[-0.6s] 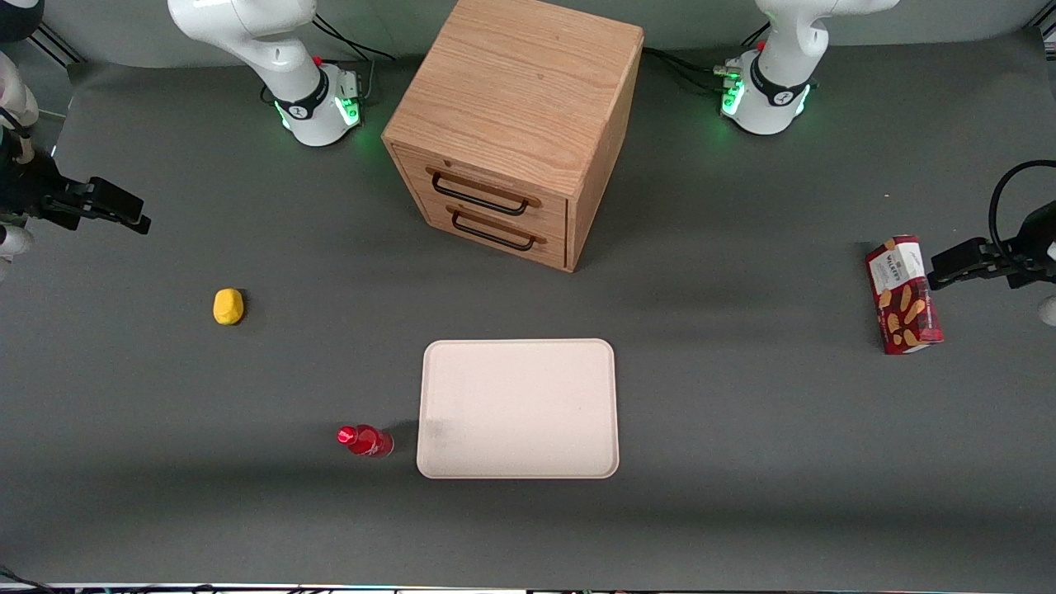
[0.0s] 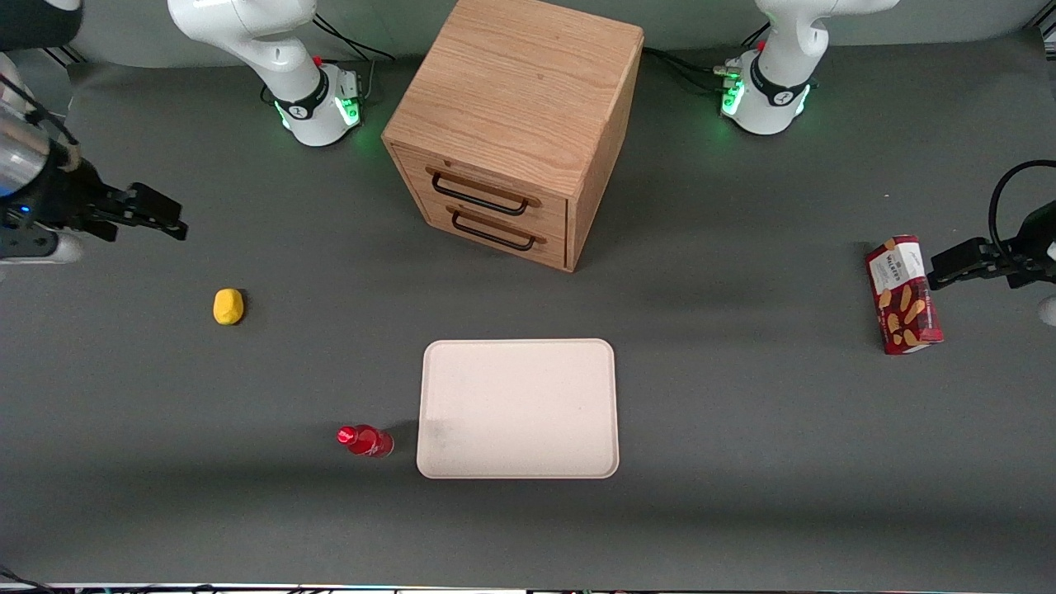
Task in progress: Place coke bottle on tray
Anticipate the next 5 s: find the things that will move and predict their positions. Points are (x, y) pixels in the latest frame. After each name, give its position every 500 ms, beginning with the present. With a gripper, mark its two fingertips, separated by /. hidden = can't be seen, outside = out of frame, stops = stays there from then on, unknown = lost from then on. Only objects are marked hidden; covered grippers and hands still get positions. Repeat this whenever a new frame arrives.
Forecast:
red coke bottle: (366, 441) (366, 441) (366, 441) (366, 441) (366, 441) (366, 441) (366, 441) (356, 435) (333, 421) (361, 421) (386, 423)
gripper: (116, 234)/(179, 233) (177, 313)/(244, 305) (264, 407)/(323, 397) (314, 438)/(366, 429) (324, 439)/(374, 431) (327, 440)/(371, 432) (339, 440)/(362, 436) (339, 440)/(356, 437) (293, 411)/(313, 406) (299, 389)/(320, 382) (370, 430)/(389, 422)

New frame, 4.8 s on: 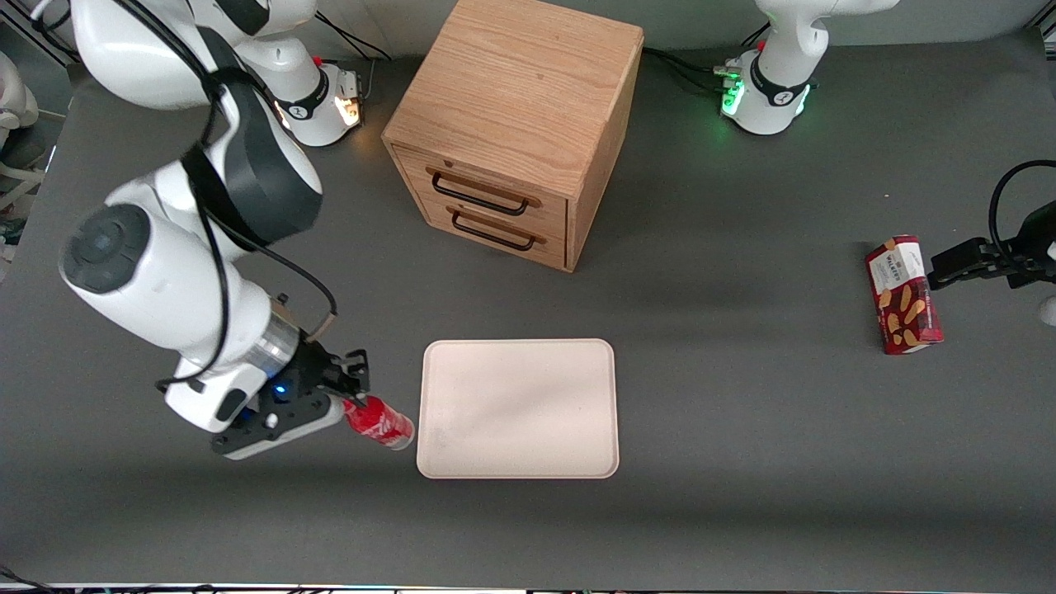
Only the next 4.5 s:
red coke bottle: (378, 421) (399, 428) (419, 435) (436, 441) stops
gripper: (342, 410)/(363, 403) (399, 447)/(417, 440) (406, 443)/(422, 437) (410, 437)/(427, 430) (411, 442)/(430, 434) (395, 454)/(443, 435) (373, 436)/(425, 419) (265, 367)/(322, 359) (159, 255)/(213, 257) (116, 226)/(175, 228)

